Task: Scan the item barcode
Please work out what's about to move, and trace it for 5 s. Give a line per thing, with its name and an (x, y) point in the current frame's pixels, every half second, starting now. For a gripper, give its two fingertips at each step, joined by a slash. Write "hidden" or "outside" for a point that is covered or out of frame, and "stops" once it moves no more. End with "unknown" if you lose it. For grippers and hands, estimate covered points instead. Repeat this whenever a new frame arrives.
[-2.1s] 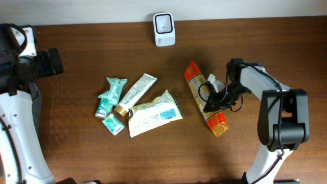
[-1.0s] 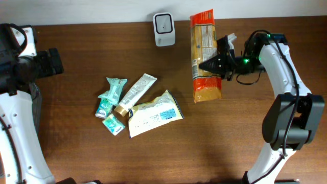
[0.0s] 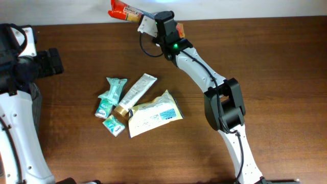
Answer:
orange spaghetti packet: (147, 20) (156, 24) (146, 30) (253, 73) (249, 85) stops
pale yellow snack bag: (154, 114) (154, 114) (154, 114) (154, 114) (154, 114) (154, 114) (154, 115) (156, 115) (170, 106) (171, 117) (171, 118)
robot's right gripper: (159, 22)/(160, 20) (167, 25)/(168, 23) (162, 39)/(163, 36) (252, 84)/(255, 84) (243, 85)/(267, 90) (161, 85)/(175, 83) (162, 100)/(175, 100) (169, 105)/(169, 105) (179, 95)/(179, 94) (173, 85)/(178, 81) (150, 110)/(158, 108)

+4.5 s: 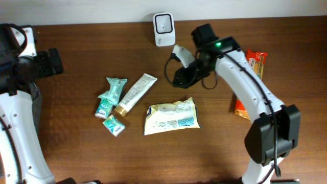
pale yellow snack bag: (171, 117) (171, 118) (171, 120) (175, 115) (178, 109) (178, 109) (178, 110) (178, 110) (178, 110) (174, 106) (173, 80)
robot's right gripper: (173, 85)/(178, 81) (150, 110)/(158, 108) (150, 114)/(150, 114) (159, 89)/(159, 89) (171, 88)/(171, 88) (161, 107)/(166, 105) (163, 92)/(179, 88) (199, 64)/(222, 62) (194, 97)/(211, 97) (183, 110)/(187, 111) (188, 78)/(188, 78)

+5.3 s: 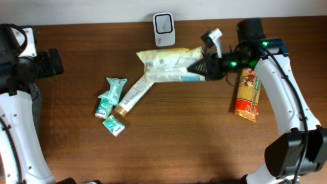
pale yellow snack bag: (172, 65) (171, 8) (178, 16) (181, 17) (204, 35) (233, 58) (255, 76) stops
white tube with gold cap: (136, 94) (136, 94) (136, 94) (136, 94) (136, 94) (136, 94) (136, 94) (136, 95) (136, 101) (135, 112) (134, 112)
small teal tissue pack: (104, 108) (104, 108) (104, 108) (104, 108) (104, 108) (104, 108) (104, 108) (104, 108) (103, 108) (100, 108) (98, 108)
robot's right gripper: (188, 70)/(188, 69) (183, 21)/(183, 21) (182, 16)/(182, 16) (183, 13)/(183, 13) (227, 28)/(227, 28) (272, 78)/(286, 89) (234, 49)/(253, 56) (121, 66)/(137, 57) (141, 91)/(156, 87) (143, 129)/(153, 116) (137, 116)/(145, 104)

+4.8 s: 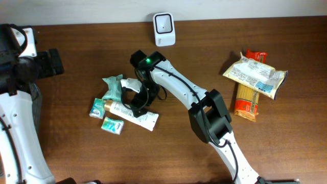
white tube with gold cap: (132, 114) (138, 108) (144, 101) (151, 95) (164, 94) (167, 93) (169, 63) (169, 39) (171, 29) (173, 23) (176, 26)
teal wipes pouch: (113, 88) (115, 85) (116, 81) (117, 77) stops
robot's right gripper: (136, 116)/(144, 102) (139, 113)/(143, 109) (130, 119)/(134, 117) (152, 95)/(152, 95) (170, 95)/(170, 95) (166, 97)/(167, 97) (170, 65)/(171, 65) (167, 47)/(167, 47) (171, 11)/(172, 10) (179, 23)/(179, 23) (182, 26)/(182, 26)

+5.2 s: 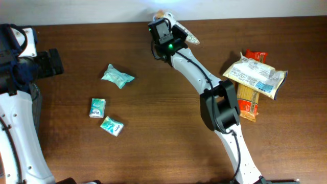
pale yellow snack bag: (255, 76) (255, 76) (259, 78) (262, 80) stops
white tube with gold cap: (177, 28) hidden hidden (296, 98) stops
teal wipes pouch: (117, 77) (117, 77) (117, 77) (117, 77) (117, 77) (131, 85) (148, 95) (155, 99) (156, 100) stops
robot's right gripper: (181, 33)/(181, 32) (251, 52)/(252, 52) (259, 83)/(276, 85) (151, 49)/(167, 44) (116, 69)/(135, 75) (120, 77)/(131, 80) (142, 93)/(142, 93) (165, 83)/(175, 80) (151, 98)/(155, 97) (149, 88)/(154, 85) (166, 105)/(170, 102)

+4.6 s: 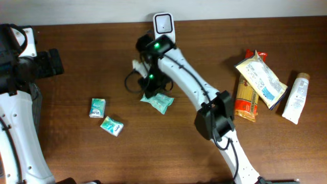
teal wipes pouch: (158, 102) (158, 100) (159, 98) (158, 99) (159, 98) (158, 99) (158, 101) (156, 103) (154, 106) (151, 111) (159, 90)
robot's right gripper: (148, 97)/(151, 95) (169, 102)/(173, 100) (163, 92)/(164, 92) (161, 109)/(168, 106) (160, 74)/(173, 64) (161, 98)/(169, 91) (158, 93)/(167, 85) (158, 97)/(165, 91) (155, 98)/(156, 98) (150, 110)/(155, 107) (155, 97)/(155, 97)

